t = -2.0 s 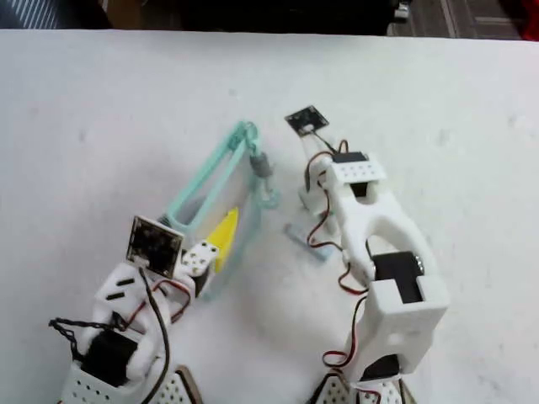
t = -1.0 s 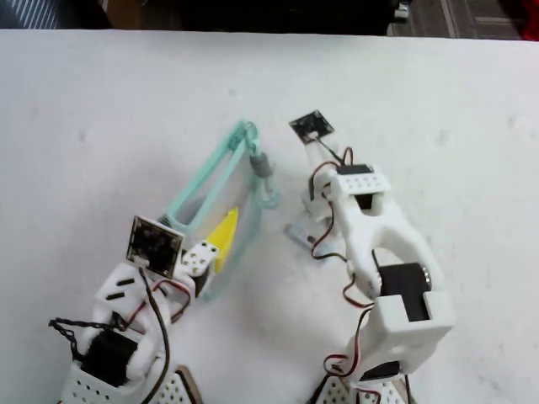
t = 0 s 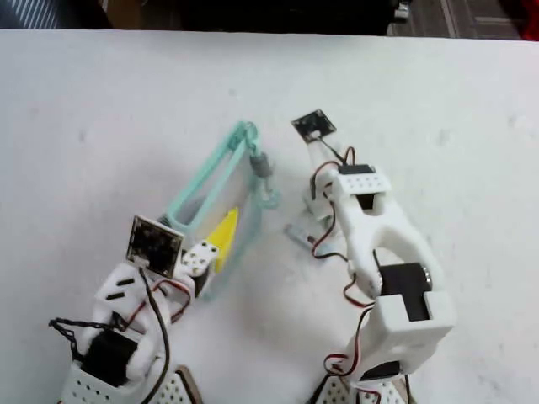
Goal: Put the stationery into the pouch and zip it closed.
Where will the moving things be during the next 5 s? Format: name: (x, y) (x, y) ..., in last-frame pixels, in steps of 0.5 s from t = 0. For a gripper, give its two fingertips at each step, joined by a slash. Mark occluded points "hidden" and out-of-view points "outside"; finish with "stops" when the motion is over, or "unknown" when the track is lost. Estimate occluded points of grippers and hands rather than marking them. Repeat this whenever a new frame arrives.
translucent pouch with teal trim: (219, 210) (219, 210) (219, 210) (219, 210) (219, 210) (224, 212) (227, 215) (231, 219) (231, 219) (229, 218) (224, 214)
green and white glue stick: hidden hidden hidden (346, 143) (369, 149) (335, 159) (303, 157) (232, 146) (217, 148) (217, 154) (198, 157)
left gripper: (211, 196)/(237, 208) (211, 196)/(237, 208) (211, 196)/(237, 208) (211, 196)/(237, 208) (211, 196)/(237, 208) (216, 199)/(241, 213) (222, 203)/(247, 217) (228, 207)/(250, 222) (226, 205)/(249, 221) stops
right gripper: (322, 215)/(334, 205) (322, 215)/(334, 205) (324, 203)/(339, 193) (334, 140)/(356, 130) (350, 136)/(379, 125) (314, 151)/(351, 136) (280, 156)/(323, 140) (212, 147)/(245, 128) (200, 149)/(229, 131) (200, 154)/(229, 136) (181, 157)/(207, 140)

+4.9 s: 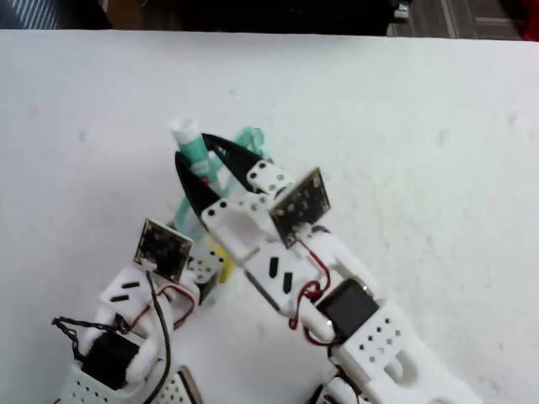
translucent pouch with teal trim: (222, 213) (232, 218) (231, 217) (230, 216) (230, 215) (216, 209) (206, 202) (204, 199) (208, 201) (216, 206) (219, 208)
green and white glue stick: (195, 152) (211, 177) hidden hidden hidden hidden hidden hidden hidden hidden hidden
light blue eraser: hidden hidden hidden hidden (308, 242) hidden hidden hidden hidden (316, 242) (323, 240)
left gripper: (223, 204)/(247, 220) (225, 205)/(249, 221) (224, 204)/(249, 221) (224, 204)/(248, 221) (223, 204)/(248, 221) (206, 196)/(234, 212) (191, 191)/(221, 204) (184, 189)/(216, 201) (193, 191)/(222, 204) (206, 195)/(233, 208) (207, 195)/(235, 209)
right gripper: (177, 151)/(203, 134) (197, 180)/(221, 162) (247, 166)/(279, 151) (298, 152)/(336, 139) (348, 138)/(393, 128) (314, 203)/(352, 186) (295, 239)/(327, 217) (296, 246)/(323, 225) (305, 247)/(327, 229) (314, 245)/(331, 231) (320, 242)/(335, 232)

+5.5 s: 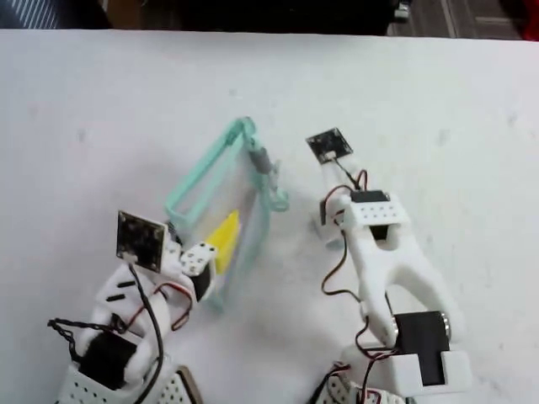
translucent pouch with teal trim: (221, 210) (221, 210) (221, 210) (221, 210) (221, 210) (225, 212) (230, 216) (232, 220) (231, 222) (231, 220) (228, 216)
light blue eraser: (330, 237) (324, 228) (318, 218) (312, 208) (291, 202) (260, 177) (225, 176) (210, 187) (209, 190) hidden hidden
left gripper: (207, 195)/(237, 210) (207, 196)/(238, 210) (208, 196)/(238, 210) (208, 196)/(238, 210) (208, 196)/(238, 210) (215, 199)/(243, 213) (223, 203)/(252, 221) (227, 206)/(256, 226) (228, 207)/(258, 228) (227, 207)/(252, 225) (225, 203)/(237, 216)
right gripper: (326, 240)/(339, 232) (315, 228)/(331, 217) (304, 217)/(323, 203) (293, 205)/(315, 188) (273, 205)/(302, 187) (244, 183)/(274, 167) (211, 181)/(237, 164) (196, 190)/(219, 174) (201, 195)/(232, 172) (234, 200)/(280, 165) (290, 195)/(339, 169)

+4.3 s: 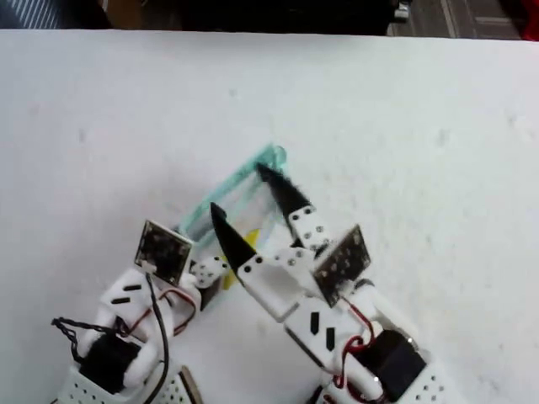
translucent pouch with teal trim: (232, 222) (229, 217) (226, 213) (224, 211) (225, 211) (225, 210) (226, 205) (242, 191) (272, 179) (302, 167) (306, 182)
left gripper: (228, 208)/(259, 228) (226, 205)/(243, 219) (224, 204)/(232, 213) (225, 205)/(229, 213) (227, 206)/(231, 214) (228, 207)/(234, 216) (225, 208)/(237, 219) (212, 211)/(249, 229) (202, 210)/(242, 228) (193, 210)/(235, 227) (186, 207)/(224, 219)
right gripper: (212, 202)/(257, 164) (267, 197)/(316, 167) (294, 195)/(343, 170) (261, 194)/(315, 174) (222, 193)/(281, 176) (215, 193)/(257, 174) (222, 187)/(240, 175) (238, 173)/(246, 168) (261, 162)/(269, 157) (284, 151)/(291, 146) (289, 173)/(297, 167)

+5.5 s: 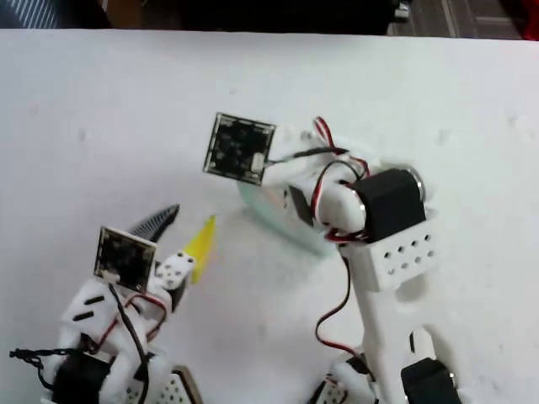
translucent pouch with teal trim: (307, 194) (302, 199) (306, 216) (308, 257) (307, 258) (312, 238) (317, 222) (322, 225) (315, 231) (304, 242) (298, 250)
left gripper: (179, 205)/(215, 215) (148, 188)/(185, 194) (132, 172)/(170, 169) (192, 185)/(225, 191) (256, 217)/(273, 228) (266, 247)/(279, 261) (265, 262)/(276, 279) (215, 224)/(232, 233) (187, 199)/(207, 203) (165, 189)/(185, 192) (142, 181)/(163, 183)
right gripper: (292, 187)/(299, 180) (290, 197)/(296, 191) (298, 219)/(302, 211) (307, 271)/(308, 262) (300, 275)/(302, 266) (312, 252)/(316, 240) (322, 236)/(328, 221) (326, 248)/(330, 237) (310, 250)/(311, 241) (292, 255)/(293, 246) (285, 263)/(286, 254)

